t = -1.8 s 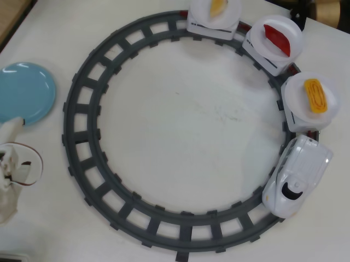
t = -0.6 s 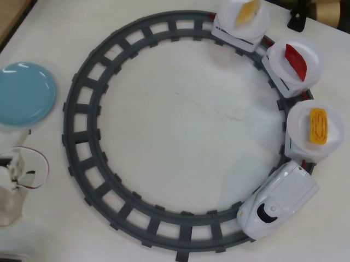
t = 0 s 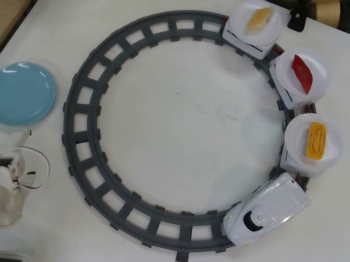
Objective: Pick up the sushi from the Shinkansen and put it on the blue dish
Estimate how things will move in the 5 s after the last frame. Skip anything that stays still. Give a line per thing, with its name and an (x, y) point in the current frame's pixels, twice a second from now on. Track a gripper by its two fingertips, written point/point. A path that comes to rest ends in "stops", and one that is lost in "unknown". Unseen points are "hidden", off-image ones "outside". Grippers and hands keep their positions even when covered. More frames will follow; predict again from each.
yellow egg sushi: (316, 141) (312, 152) (307, 164) (301, 175) (294, 186) (285, 196) (274, 204) (263, 212) (251, 218) (237, 224) (223, 227)
red tuna sushi: (302, 74) (307, 85) (309, 96) (312, 107) (313, 118) (312, 131) (309, 142) (306, 153) (301, 164) (295, 176) (287, 186)
pale orange and white sushi: (260, 19) (270, 26) (279, 34) (288, 42) (296, 50) (304, 61) (309, 72) (314, 83) (318, 95) (320, 108) (321, 121)
white toy Shinkansen engine: (266, 210) (255, 217) (243, 221) (230, 226) (216, 229) (201, 231) (187, 230) (173, 229) (160, 226) (147, 222) (135, 216)
white train car with round plate: (312, 145) (309, 156) (304, 167) (298, 178) (291, 188) (282, 198) (272, 205) (261, 212) (250, 219) (237, 224) (223, 228)
white train car with round plate: (301, 77) (305, 87) (309, 98) (313, 109) (315, 121) (314, 133) (311, 145) (308, 156) (304, 168) (297, 180) (290, 190)
white train car with round plate: (254, 28) (263, 35) (272, 42) (281, 50) (288, 59) (295, 68) (300, 79) (305, 89) (310, 100) (313, 112) (314, 123)
white robot gripper: (31, 132)/(36, 172) (34, 132)/(38, 172) (33, 118)/(36, 163) (32, 105)/(33, 153) (75, 114)/(64, 160) (105, 118)/(88, 160) (111, 120)/(94, 162) (113, 123)/(96, 165) (116, 125)/(99, 166) (121, 124)/(102, 166) (121, 134)/(101, 174)

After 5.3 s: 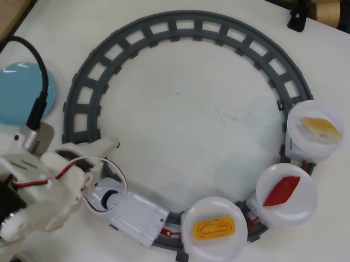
yellow egg sushi: (214, 228) (198, 229) (184, 228) (169, 226) (155, 221) (143, 215) (131, 209) (120, 202) (105, 188) (84, 164) (63, 141)
red tuna sushi: (282, 192) (272, 200) (261, 208) (249, 213) (237, 218) (224, 221) (210, 223) (196, 224) (183, 222) (169, 219) (156, 215)
pale orange and white sushi: (321, 129) (320, 142) (316, 155) (311, 167) (305, 178) (297, 189) (288, 199) (278, 208) (266, 215) (253, 221) (240, 227)
white toy Shinkansen engine: (127, 212) (115, 203) (105, 194) (96, 184) (89, 174) (84, 163) (82, 151) (80, 138) (79, 126) (79, 114) (79, 103)
white train car with round plate: (214, 230) (199, 231) (184, 230) (170, 228) (157, 224) (145, 219) (133, 212) (122, 205) (113, 197) (103, 186) (93, 176)
white train car with round plate: (285, 196) (275, 205) (264, 212) (252, 218) (240, 224) (227, 228) (213, 230) (199, 230) (185, 229) (171, 226) (157, 223)
white train car with round plate: (314, 130) (313, 143) (309, 156) (305, 166) (299, 177) (292, 187) (284, 197) (274, 206) (264, 212) (251, 218) (239, 224)
white robot gripper: (119, 145)/(100, 183) (162, 183)/(139, 217) (166, 193)/(142, 225) (158, 196)/(135, 227) (139, 188)/(121, 223) (133, 185)/(118, 221) (132, 188)/(118, 220) (125, 189)/(114, 212) (111, 180)/(103, 197) (88, 157)/(83, 174) (65, 133)/(63, 150)

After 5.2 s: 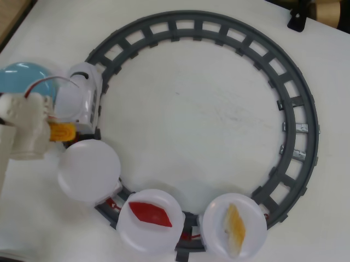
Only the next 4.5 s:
yellow egg sushi: (55, 132) (29, 107) (13, 91) (15, 94) (13, 96) stops
red tuna sushi: (150, 214) (138, 207) (126, 201) (116, 192) (106, 183) (97, 172) (90, 161) (85, 149) (81, 137) (79, 130)
pale orange and white sushi: (235, 229) (220, 232) (205, 234) (189, 234) (173, 232) (158, 228) (143, 223) (130, 215) (118, 207) (111, 201)
white toy Shinkansen engine: (79, 98) (82, 88) (85, 78) (91, 68) (97, 59) (105, 51) (114, 44) (123, 38) (133, 32) (139, 28)
white train car with round plate: (90, 171) (84, 159) (78, 148) (75, 136) (73, 123) (74, 111) (75, 99) (78, 88) (82, 78) (85, 72)
white train car with round plate: (151, 222) (138, 215) (126, 209) (115, 200) (104, 191) (96, 180) (88, 170) (82, 158) (78, 145) (76, 138)
white train car with round plate: (234, 226) (220, 228) (206, 230) (191, 230) (176, 229) (162, 226) (148, 221) (135, 214) (123, 207) (116, 202)
white robot gripper: (56, 123)/(55, 141) (31, 99)/(32, 116) (14, 83)/(17, 99) (14, 86)/(17, 102) (11, 88)/(15, 105) (5, 83)/(12, 106) (1, 72)/(3, 100) (5, 103)/(8, 133) (11, 139)/(16, 169) (15, 155)/(21, 182)

